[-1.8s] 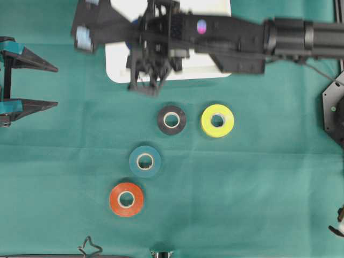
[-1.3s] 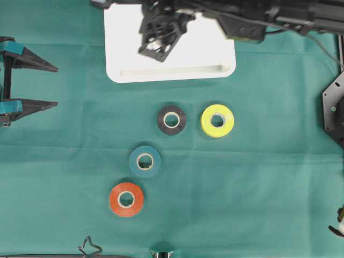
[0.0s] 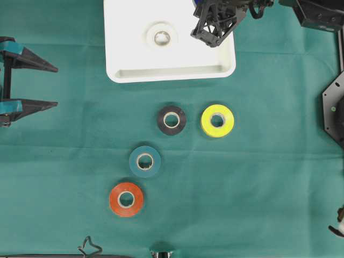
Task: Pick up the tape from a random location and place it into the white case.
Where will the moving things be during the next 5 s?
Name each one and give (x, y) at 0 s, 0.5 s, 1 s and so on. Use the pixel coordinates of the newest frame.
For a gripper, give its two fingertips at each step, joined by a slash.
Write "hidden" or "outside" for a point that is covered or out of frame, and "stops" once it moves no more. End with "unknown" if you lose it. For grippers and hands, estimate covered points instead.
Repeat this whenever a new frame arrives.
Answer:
blue tape roll: (211, 1) (206, 11) (201, 21) (197, 32) (198, 32) stops
robot's right gripper: (197, 13)/outside (197, 14)/(205, 1) (194, 31)/(202, 20) (184, 45)/(191, 35) (186, 47)/(193, 37) (181, 55)/(199, 29) (181, 46)/(200, 19) (191, 21)/outside (189, 24)/outside (172, 89)/(186, 50) (172, 93)/(184, 54)

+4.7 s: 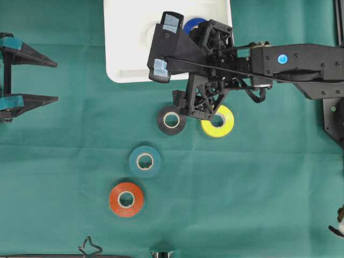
robot's left gripper: (57, 64)/(57, 103) (57, 65)/(57, 104) (57, 64)/(57, 103) (57, 64)/(57, 103) (57, 64)/(57, 103) (57, 64)/(57, 103) (58, 88)/(50, 128) (57, 99)/(45, 140) (68, 99)/(56, 141) (121, 110)/(110, 153) (156, 124)/(146, 167)
robot's right gripper: (170, 95)/(183, 55) (186, 93)/(198, 53) (235, 96)/(242, 55) (261, 111)/(261, 73) (264, 116)/(263, 79) stops

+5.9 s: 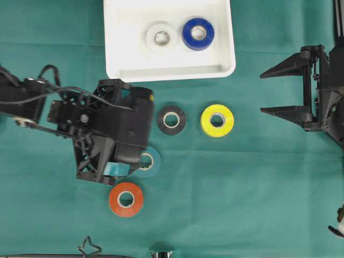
teal tape roll: (145, 161) (145, 161) (145, 161) (145, 161) (145, 161) (145, 161) (145, 161) (145, 162) (143, 165) (142, 167) (141, 167)
robot's left gripper: (148, 125)/(138, 169) (142, 121)/(134, 165) (142, 121)/(134, 165) (143, 121)/(135, 165) (149, 127)/(142, 167) (154, 133)/(148, 169) (151, 135)/(145, 169) (149, 137)/(143, 170) (146, 154)/(144, 161) stops

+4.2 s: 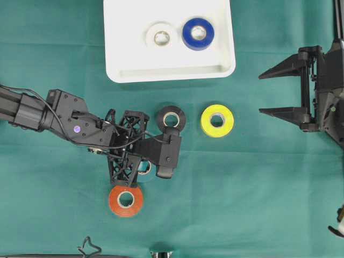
teal tape roll: (142, 167) (142, 167) (142, 168) (140, 169) (135, 171) (131, 170) (129, 170) (128, 169) (130, 158) (134, 102) (132, 39)
robot's left gripper: (146, 154)/(144, 161) (145, 153)/(144, 161) (146, 152)/(145, 160) (147, 153)/(145, 161) (139, 152)/(136, 162) (137, 151)/(134, 161) (131, 150)/(129, 160) (131, 150)/(129, 160) (132, 149)/(129, 158) (137, 84)/(137, 93) (128, 16)/(130, 25)

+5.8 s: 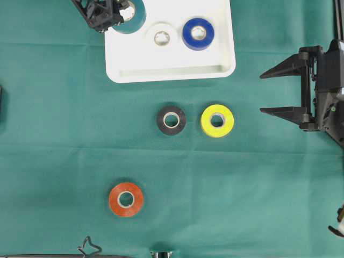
teal tape roll: (127, 15) (127, 16) (127, 16) (127, 16) (132, 23) (130, 30) (128, 37) (131, 42) stops
robot's left gripper: outside/(127, 5) outside/(127, 7) outside/(127, 7) outside/(127, 7) (130, 10)/(132, 17) (122, 21)/(125, 28) (124, 24)/(126, 30) (126, 14)/(134, 44) (125, 12)/(134, 45) (120, 3)/(130, 39) (129, 26)/(134, 63)

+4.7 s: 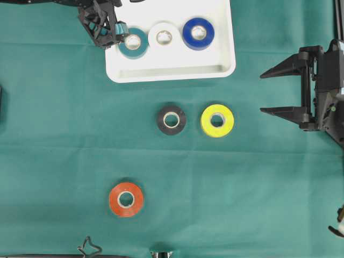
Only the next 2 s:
robot's left gripper: (120, 4)/(129, 40) (135, 46)/(137, 83) (134, 54)/(135, 91) (114, 44)/(115, 86) (91, 38)/(93, 83)
robot's right gripper: (263, 113)/(264, 76) (263, 113)/(263, 76) (262, 112)/(263, 76) (261, 110)/(262, 72) (259, 108)/(261, 70)

